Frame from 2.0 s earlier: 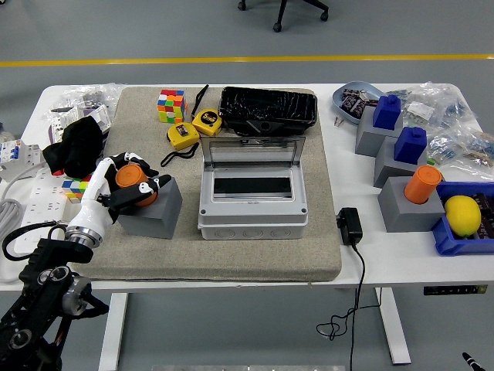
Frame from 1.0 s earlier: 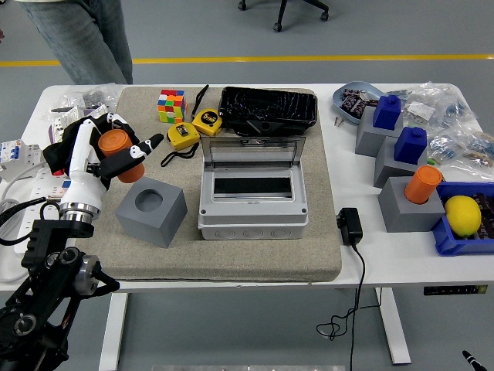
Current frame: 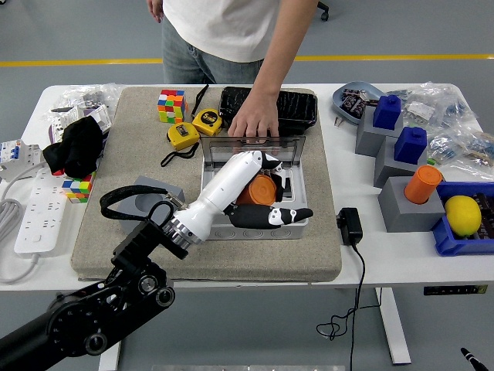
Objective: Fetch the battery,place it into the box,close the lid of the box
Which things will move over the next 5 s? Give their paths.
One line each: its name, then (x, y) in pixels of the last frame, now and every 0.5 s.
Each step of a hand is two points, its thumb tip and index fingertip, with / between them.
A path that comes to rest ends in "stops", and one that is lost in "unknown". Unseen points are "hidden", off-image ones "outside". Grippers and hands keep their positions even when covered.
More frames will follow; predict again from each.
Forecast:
orange cylindrical battery: (256, 194) (249, 185) (245, 179) (246, 178) (258, 185) (273, 190) stops
transparent box lid: (252, 151) (252, 151) (253, 148) (253, 147) (253, 146) (253, 146) (253, 146) (253, 146) (253, 146) (253, 150) (254, 169)
left robot hand: (311, 213)/(280, 172) (297, 199)/(271, 169) (292, 190)/(266, 164) (293, 187)/(266, 163) (296, 193)/(280, 163) (306, 197)/(295, 171) (303, 142)/(296, 130) (280, 121)/(270, 97) (285, 148)/(263, 107) (281, 172)/(262, 132) (296, 215)/(281, 168)
human hand on the left: (162, 15)/(160, 22) (174, 31)/(173, 38) (179, 34)/(178, 42) (178, 34)/(177, 42) (177, 35)/(176, 43) (175, 36)/(174, 44) (174, 37)/(174, 45) (173, 38)/(173, 46) (172, 38)/(171, 46) (170, 38)/(169, 46) (167, 37)/(166, 45)
human hand on the right: (230, 135)/(236, 145) (233, 131)/(238, 144) (234, 129)/(239, 146) (234, 128)/(239, 147) (233, 128)/(238, 147) (233, 129)/(236, 153) (233, 129)/(236, 154) stops

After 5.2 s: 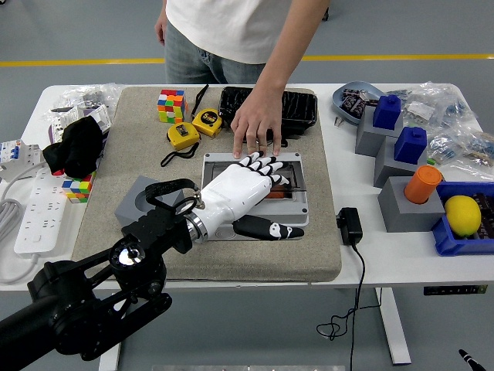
left robot hand: (303, 233)/(288, 182) (214, 195)/(220, 154) (103, 131)/(131, 100) (48, 88)/(76, 88) (33, 85)/(60, 84) (31, 85)/(53, 82) (23, 85)/(45, 82) (22, 85)/(51, 83) (24, 84)/(58, 85) (29, 87)/(63, 90) (29, 87)/(63, 90)
right robot hand: (476, 369)/(460, 351) (475, 369)/(459, 354) (474, 369)/(458, 359) stops
human hand on the right: (232, 129)/(237, 157) (129, 102)/(136, 122) (0, 68)/(9, 77) outside outside outside outside outside outside outside outside

